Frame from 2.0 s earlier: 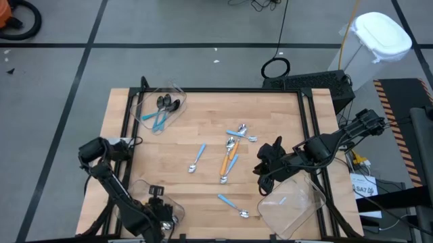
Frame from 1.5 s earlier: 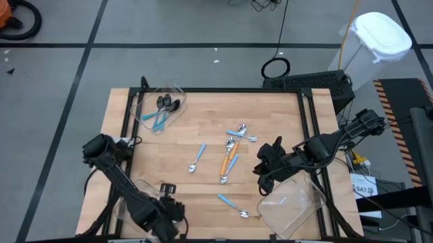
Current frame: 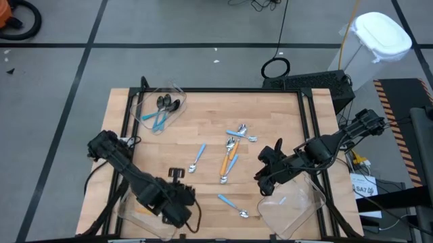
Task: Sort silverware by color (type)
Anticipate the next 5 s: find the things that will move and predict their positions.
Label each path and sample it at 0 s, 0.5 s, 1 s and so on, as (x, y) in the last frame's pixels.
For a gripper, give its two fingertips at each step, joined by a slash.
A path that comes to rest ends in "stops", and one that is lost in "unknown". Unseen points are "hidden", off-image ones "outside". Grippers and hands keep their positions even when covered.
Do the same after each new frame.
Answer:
robot's left gripper: (183, 192)/(183, 196) (212, 170)/(213, 173) (228, 145)/(231, 147) (230, 151)/(233, 152) (230, 152)/(233, 153) (224, 149)/(232, 152) (224, 151)/(232, 155) (221, 158)/(229, 162) (221, 161)/(229, 165) (223, 161)/(227, 163) (223, 160)/(227, 161)
robot's right gripper: (255, 178)/(256, 175) (264, 176)/(265, 173) (279, 163)/(280, 160) (289, 154)/(289, 151) (290, 145)/(290, 141) (289, 143)/(290, 139) (286, 140)/(288, 138) (285, 141)/(287, 138) (286, 141)/(287, 138) (286, 141)/(287, 138) (287, 146)/(287, 143)

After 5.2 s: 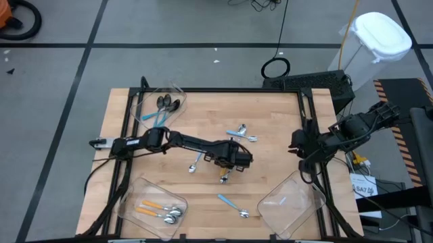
robot's right gripper: (288, 150)/(289, 147) (287, 152)/(287, 149) (282, 147)/(283, 144) (280, 143)/(282, 140) (274, 151)/(276, 149) (269, 160)/(271, 158) (269, 161)/(271, 159) (269, 161)/(271, 159) (267, 159)/(269, 158) (276, 161)/(277, 159) (284, 150)/(286, 147)

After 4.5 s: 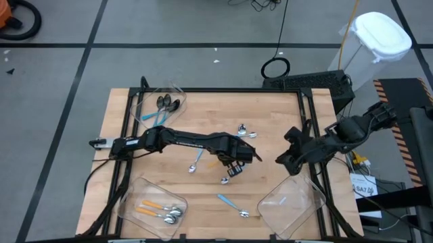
orange-handled spoon: (225, 157) (223, 160) (222, 161) (221, 160) (220, 157) (213, 169) (200, 188) (188, 202) (170, 206) (155, 212) (153, 211)
robot's left gripper: (227, 156)/(227, 157) (227, 160)/(228, 161) (225, 159)/(226, 160) (226, 156)/(227, 158) (224, 155)/(225, 156) (214, 167)/(215, 168) (203, 185)/(203, 186) (196, 198)/(196, 200) (177, 203)/(177, 205) (157, 211)/(157, 213) (154, 205)/(154, 207)
robot's right gripper: (276, 161)/(277, 159) (284, 150)/(286, 147) (291, 147)/(292, 144) (288, 148)/(289, 145) (275, 152)/(276, 150) (262, 165)/(263, 163) (258, 168)/(260, 166) (257, 170)/(258, 168) (259, 176)/(261, 174) (261, 181)/(262, 178) (261, 182)/(262, 180)

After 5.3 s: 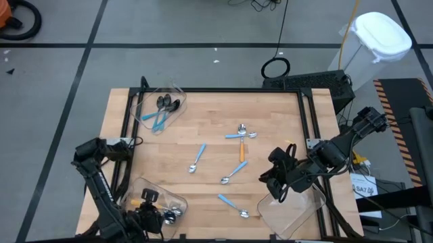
robot's left gripper: (157, 209)/(156, 211) (157, 212)/(156, 213) (159, 213)/(159, 214) (162, 211)/(160, 214) (162, 212)/(161, 215) (160, 209)/(159, 212) (161, 206)/(159, 211) (158, 196)/(155, 203) (187, 177)/(185, 185) (214, 143)/(216, 151) (225, 134)/(229, 142)
robot's right gripper: (260, 179)/(261, 177) (259, 178)/(261, 176) (260, 179)/(261, 176) (260, 179)/(261, 176) (259, 179)/(260, 176) (259, 179)/(260, 176) (258, 177)/(259, 174) (257, 175)/(258, 172) (256, 168)/(258, 166) (264, 168)/(266, 167) (276, 144)/(277, 143)

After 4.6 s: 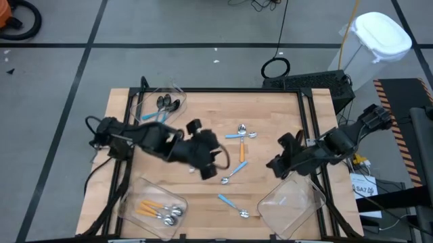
robot's left gripper: (218, 143)/(221, 151) (227, 131)/(231, 140) (224, 127)/(229, 135) (209, 140)/(217, 143) (203, 145)/(211, 151) (196, 146)/(203, 152) (195, 149)/(202, 155) (194, 154)/(201, 158) (194, 156)/(201, 161) (198, 160)/(202, 162) (200, 160)/(201, 161)
robot's right gripper: (266, 165)/(268, 164) (279, 140)/(281, 139) (291, 134)/(293, 132) (295, 143)/(296, 140) (293, 148)/(295, 146) (276, 153)/(278, 151) (258, 163)/(260, 161) (251, 163)/(252, 162) (252, 162)/(254, 160) (256, 156)/(257, 153) (256, 154)/(257, 152)

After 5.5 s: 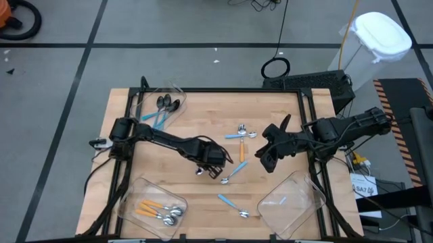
small blue-handled spoon: (206, 161) (219, 166) (229, 167) (233, 167) (237, 163) (238, 163) (239, 163) (239, 163) (240, 163) (249, 162) (266, 162)
robot's left gripper: (207, 162)/(208, 163) (219, 165)/(219, 165) (226, 168)/(226, 168) (230, 168)/(230, 168) (234, 164)/(235, 165) (235, 165)/(235, 166) (237, 165)/(237, 166) (237, 165)/(237, 165) (237, 165)/(237, 166) (245, 157)/(250, 169) (249, 158)/(255, 169)
robot's right gripper: (255, 154)/(257, 152) (259, 165)/(260, 163) (260, 177)/(260, 174) (260, 174)/(259, 164) (259, 166)/(257, 153) (256, 162)/(252, 150) (252, 165)/(248, 154) (249, 164)/(246, 157) (248, 162)/(247, 159) (259, 161)/(258, 158) (276, 159)/(275, 156)

